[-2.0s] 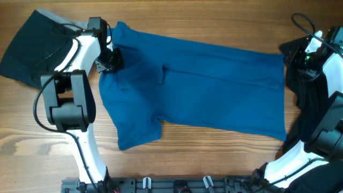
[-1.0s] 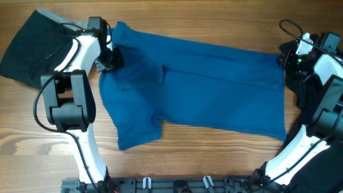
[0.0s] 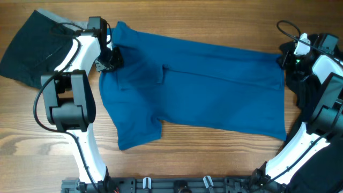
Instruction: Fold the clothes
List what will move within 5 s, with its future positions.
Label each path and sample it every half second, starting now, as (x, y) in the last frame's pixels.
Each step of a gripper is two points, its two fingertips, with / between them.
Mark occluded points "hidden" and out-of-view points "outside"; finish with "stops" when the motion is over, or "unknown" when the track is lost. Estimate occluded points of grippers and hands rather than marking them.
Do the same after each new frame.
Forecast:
robot's left gripper: (114, 69)/(123, 66) (114, 69)/(123, 66) (116, 63)/(125, 59) (157, 93)/(166, 93) (156, 93)/(165, 93) (160, 117)/(164, 117) (160, 117)/(164, 117) (153, 112)/(161, 112) (101, 95)/(110, 91) (107, 114)/(114, 109) (115, 120)/(127, 114)
robot's right gripper: (277, 60)/(280, 61) (280, 54)/(280, 54) (279, 58)/(279, 58) (279, 54)/(284, 57) (279, 55)/(284, 57) (279, 56)/(283, 58) (283, 52)/(283, 53) (288, 45)/(298, 52) (292, 73)/(304, 86) (275, 101)/(287, 115) (269, 121)/(281, 136)

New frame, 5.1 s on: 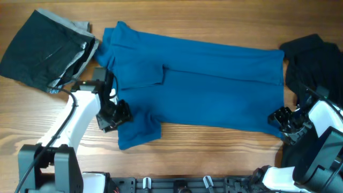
blue polo shirt: (185, 85) (185, 85) (185, 85) (186, 83) (187, 78) (187, 75) stops
robot's left gripper: (118, 128)/(132, 121) (119, 140)/(133, 133) (126, 134)/(131, 131) (121, 126)/(121, 126) (105, 118)/(105, 118) (117, 69)/(117, 69) (122, 55)/(122, 55) (123, 48)/(126, 47) (115, 69)/(124, 66) (105, 75)/(125, 70) (91, 75)/(109, 71)
robot's right gripper: (269, 123)/(281, 139) (270, 117)/(281, 134) (273, 113)/(285, 131) (271, 126)/(279, 139) (285, 125)/(285, 125) (285, 112)/(285, 112) (284, 98)/(285, 99) (278, 80)/(284, 91) (272, 83)/(283, 95) (273, 81)/(288, 96) (268, 88)/(282, 102)

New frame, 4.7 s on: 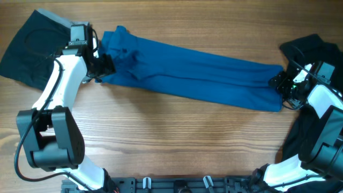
blue polo shirt: (186, 73) (186, 73) (186, 73) (186, 72) (186, 72) (185, 72) (184, 72) (184, 72) (196, 74) (207, 76) (196, 74)
robot's left gripper: (95, 75)/(113, 70) (93, 72)/(109, 69) (97, 72)/(109, 71) (100, 65)/(100, 65) (100, 60)/(100, 60) (106, 67)/(106, 67) (92, 51)/(105, 48) (93, 54)/(105, 51) stops
robot's right gripper: (270, 81)/(285, 96) (272, 92)/(285, 106) (271, 105)/(272, 106) (271, 105)/(272, 106) (271, 105)/(272, 106) (271, 105)/(272, 106) (275, 91)/(288, 104) (270, 81)/(282, 94) (282, 94)/(282, 95) (280, 68)/(280, 69) (226, 68)/(227, 69)

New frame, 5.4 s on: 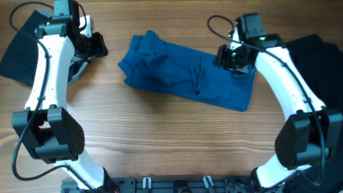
blue polo shirt: (186, 72) (186, 72) (186, 72) (191, 74) (163, 67) (169, 70) (172, 72) stops
robot's left gripper: (95, 55)/(107, 52) (98, 57)/(111, 54) (121, 66)/(138, 58) (153, 69)/(158, 68) (138, 41)/(141, 41) (169, 57)/(193, 69) (164, 58)/(165, 58) (185, 65)/(185, 65) (202, 81)/(202, 81) (133, 64)/(143, 62) (139, 80)/(142, 80)
robot's right gripper: (215, 62)/(226, 66) (209, 93)/(212, 93) (213, 89)/(215, 90) (213, 91)/(214, 92) (253, 70)/(254, 70) (255, 71)/(257, 71) (255, 72)/(257, 73) (255, 70)/(257, 71) (254, 72)/(256, 73) (201, 81)/(203, 80) (183, 85)/(185, 84)

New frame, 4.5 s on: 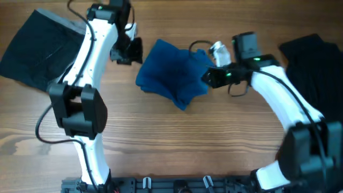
blue polo shirt: (175, 73) (173, 73) (174, 74) (181, 78) (56, 26) (48, 42) stops
robot's left gripper: (133, 64)/(143, 62) (139, 80)/(142, 80) (144, 69)/(157, 64) (169, 79)/(171, 79) (57, 20)/(59, 19) (2, 44)/(3, 41) (41, 59)/(48, 50) (36, 51)/(75, 45) stops
robot's right gripper: (201, 81)/(203, 80) (183, 85)/(185, 84) (183, 91)/(185, 92) (194, 95)/(195, 95) (222, 72)/(226, 71) (222, 71)/(228, 72) (224, 72)/(229, 73) (232, 74)/(261, 69) (237, 76)/(268, 74) (230, 103)/(260, 92) (228, 106)/(256, 97)

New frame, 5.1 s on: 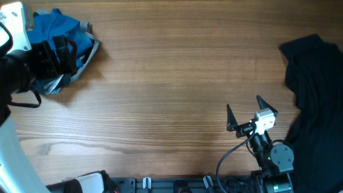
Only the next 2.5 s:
robot's left gripper: (36, 52)/(75, 46) (35, 52)/(74, 46) outside/(52, 37) (60, 100)/(94, 97) (86, 103)/(114, 102) (86, 103)/(114, 102)

